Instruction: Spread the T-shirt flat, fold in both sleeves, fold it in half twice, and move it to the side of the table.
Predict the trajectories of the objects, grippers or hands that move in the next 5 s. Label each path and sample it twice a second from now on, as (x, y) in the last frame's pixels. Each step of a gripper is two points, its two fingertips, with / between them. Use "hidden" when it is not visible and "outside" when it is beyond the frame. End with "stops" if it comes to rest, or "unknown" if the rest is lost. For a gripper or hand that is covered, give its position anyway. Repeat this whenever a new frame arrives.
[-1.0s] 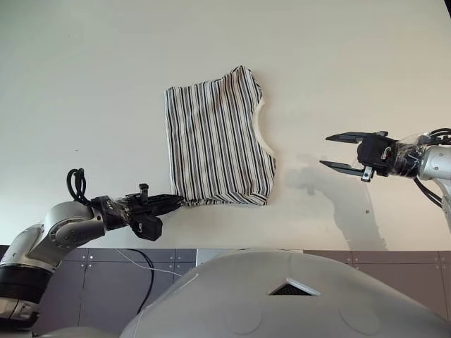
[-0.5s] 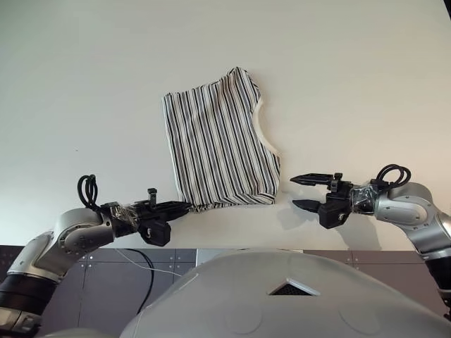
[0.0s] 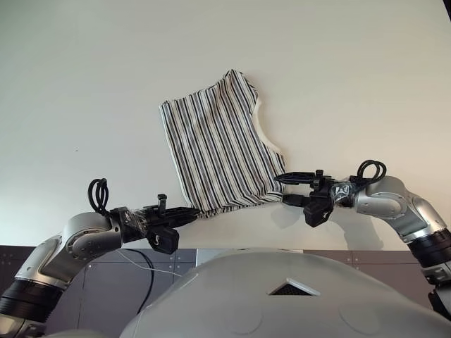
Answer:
striped T-shirt: (221, 146) (222, 145) (226, 143) (241, 155) (239, 142) (237, 142) (235, 142) (244, 143) (270, 147) (285, 106) (412, 86)
left gripper: (200, 211)/(198, 217) (199, 206)/(197, 212) (204, 202)/(201, 208) (214, 199)/(213, 206) (195, 136)/(197, 140) (185, 135)/(187, 140) (175, 134)/(178, 141) (188, 132)/(190, 138) (235, 127)/(236, 132) (209, 66)/(212, 73) (213, 73)/(216, 80)
right gripper: (273, 178)/(279, 199) (276, 186)/(280, 198) (284, 190)/(287, 196) (305, 148)/(308, 156) (255, 92)/(255, 98) (250, 97)/(251, 108) (245, 103)/(247, 118) (243, 109)/(245, 127) (246, 118)/(247, 134) (283, 104)/(279, 118) (412, 102)/(412, 111)

